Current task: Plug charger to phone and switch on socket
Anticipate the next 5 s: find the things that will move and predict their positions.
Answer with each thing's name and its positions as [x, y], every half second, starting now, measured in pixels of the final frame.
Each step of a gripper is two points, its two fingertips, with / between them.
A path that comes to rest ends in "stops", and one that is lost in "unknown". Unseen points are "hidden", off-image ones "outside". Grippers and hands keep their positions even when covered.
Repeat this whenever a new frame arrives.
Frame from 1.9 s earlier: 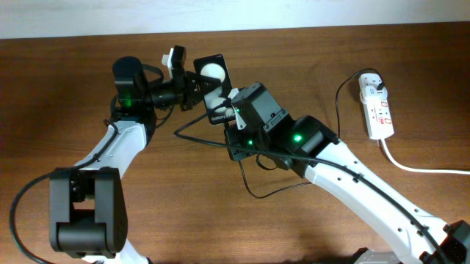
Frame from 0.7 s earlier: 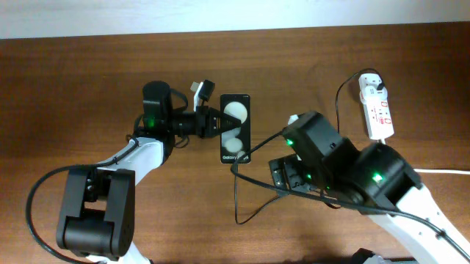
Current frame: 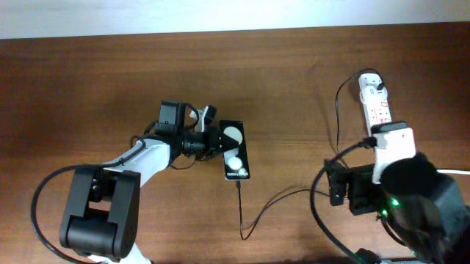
black smartphone: [234, 150] [231, 151] [226, 136] [241, 132] [250, 131] stops
black charger cable: [312, 174] [312, 174] [314, 169] [318, 169] stops
robot's left gripper: [238, 144]/[238, 144] [233, 146]/[233, 146] [228, 131]/[228, 130] [255, 111]/[256, 111] [253, 127]/[255, 127] [243, 126]/[266, 120] [231, 124]/[258, 119] [192, 134]/[220, 125] [131, 123]/[170, 110] [101, 188]/[146, 173] [79, 247]/[127, 234]

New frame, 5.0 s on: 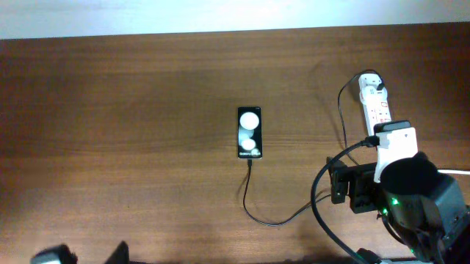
robot's left gripper: [79, 247]/[127, 234] outside/[122, 258] outside outside [74, 229]/[118, 215] [101, 175]/[136, 163] [113, 174]/[146, 163] stops
robot's right gripper: [329, 160]/[380, 151] [329, 160]/[380, 151] [329, 160]/[380, 151] [329, 160]/[380, 151] [329, 160]/[380, 151] [329, 160]/[380, 151] [329, 160]/[380, 151] [328, 159]/[380, 150] [250, 170]/[289, 161] [301, 170]/[323, 170] [342, 144]/[348, 145]

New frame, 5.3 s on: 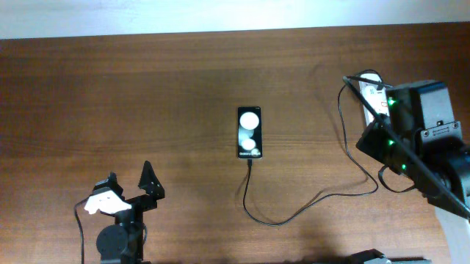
robot's right gripper: [376, 136]/[376, 136] [367, 145]/[367, 145] [407, 109]/[408, 109] [415, 98]/[416, 98] [391, 99]/[391, 99] [389, 96]/[390, 97] [385, 100]/[385, 100] [383, 103]/[383, 103] [382, 103]/[382, 103] [380, 105]/[380, 105] [399, 124]/[399, 124]

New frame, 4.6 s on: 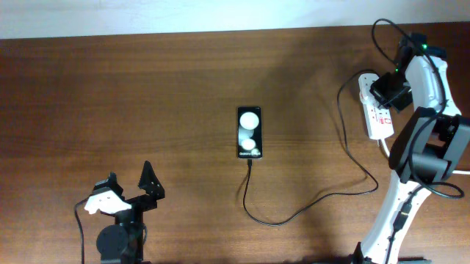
robot's right gripper: [378, 106]/[378, 106] [408, 120]/[408, 120] [411, 121]/[411, 122] [402, 138]/[402, 138] [381, 125]/[420, 154] [381, 125]/[420, 154] [396, 147]/[437, 180] [345, 159]/[386, 153] [351, 149]/[389, 148] [346, 154]/[377, 161] [335, 158]/[372, 158]

